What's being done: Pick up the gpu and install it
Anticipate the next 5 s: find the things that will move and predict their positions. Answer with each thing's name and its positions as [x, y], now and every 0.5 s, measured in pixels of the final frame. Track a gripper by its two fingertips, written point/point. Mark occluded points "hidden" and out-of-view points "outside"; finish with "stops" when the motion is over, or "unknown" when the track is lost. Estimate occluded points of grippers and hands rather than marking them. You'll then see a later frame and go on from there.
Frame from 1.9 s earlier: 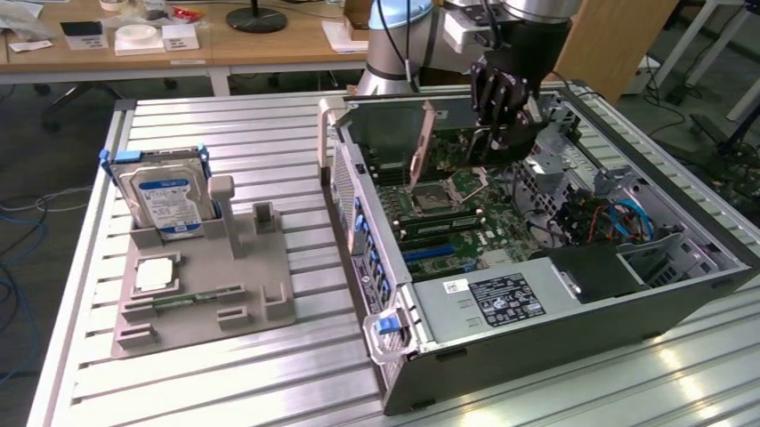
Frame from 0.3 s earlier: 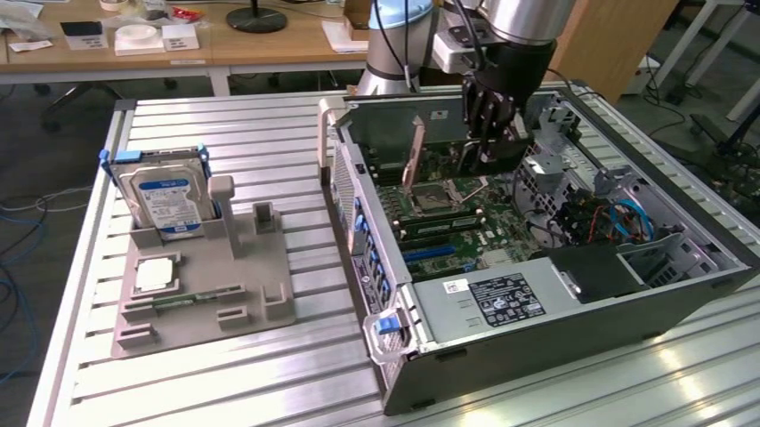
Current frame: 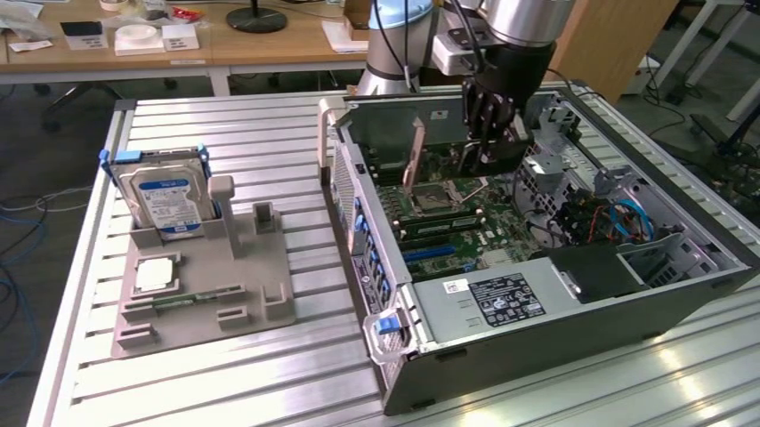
graphics card with metal bracket: [468, 159] [468, 161] [467, 162] [465, 164] [463, 167] [461, 170] [459, 173] [457, 176] [455, 178] [455, 181] [456, 185]
gripper: [472, 163]/[478, 172] [472, 164]/[478, 173] [472, 165]/[477, 174] [470, 168]/[475, 177] [468, 171]/[473, 180] [466, 173]/[472, 182] [464, 175]/[469, 184] [462, 177]/[467, 186] [459, 179]/[464, 189] [461, 185]/[466, 194] [460, 185]/[465, 195]

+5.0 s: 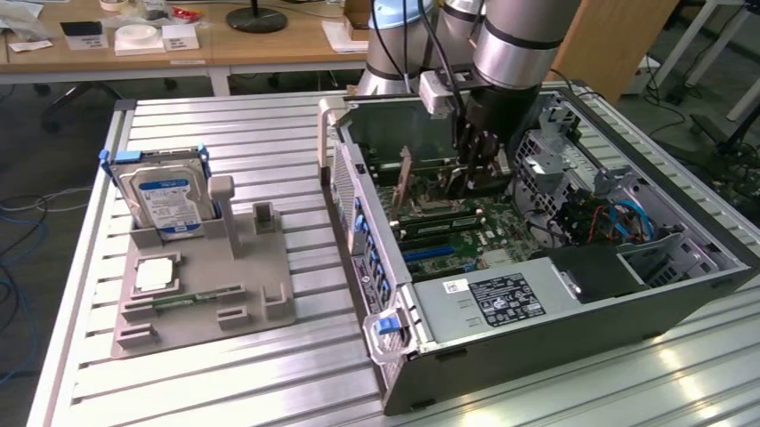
graphics card with metal bracket: [456, 185] [457, 188] [457, 190] [455, 194] [455, 197] [456, 201] [456, 205] [456, 208] [455, 209] [453, 212] [450, 215]
gripper: [460, 185]/[465, 195] [461, 187]/[466, 197] [460, 190]/[465, 200] [459, 194]/[464, 205] [462, 201]/[467, 211] [461, 204]/[466, 214] [460, 206]/[465, 216] [460, 207]/[465, 218] [459, 209]/[464, 219] [458, 211]/[463, 222] [455, 215]/[460, 225]

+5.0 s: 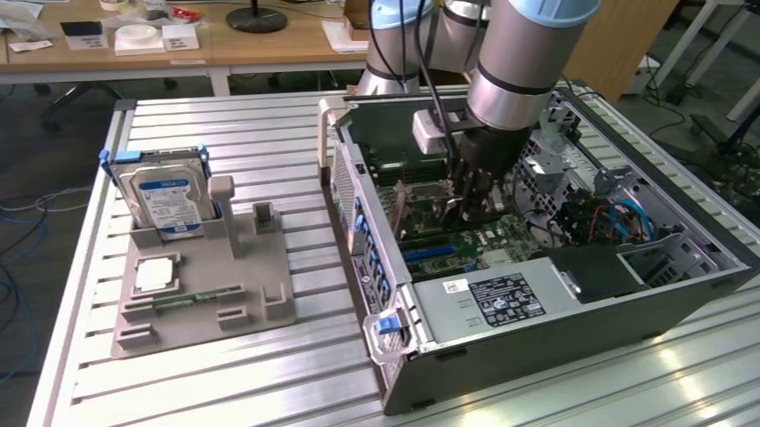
graphics card with metal bracket: [450, 215] [446, 219] [445, 222] [443, 224] [443, 225] [443, 226] [442, 226] [441, 227] stops
gripper: [455, 215]/[460, 225] [452, 218]/[456, 228] [450, 221]/[455, 231] [449, 223]/[454, 233] [449, 223]/[454, 233] [449, 223]/[454, 233] [449, 223]/[454, 234] [448, 225]/[453, 235] stops

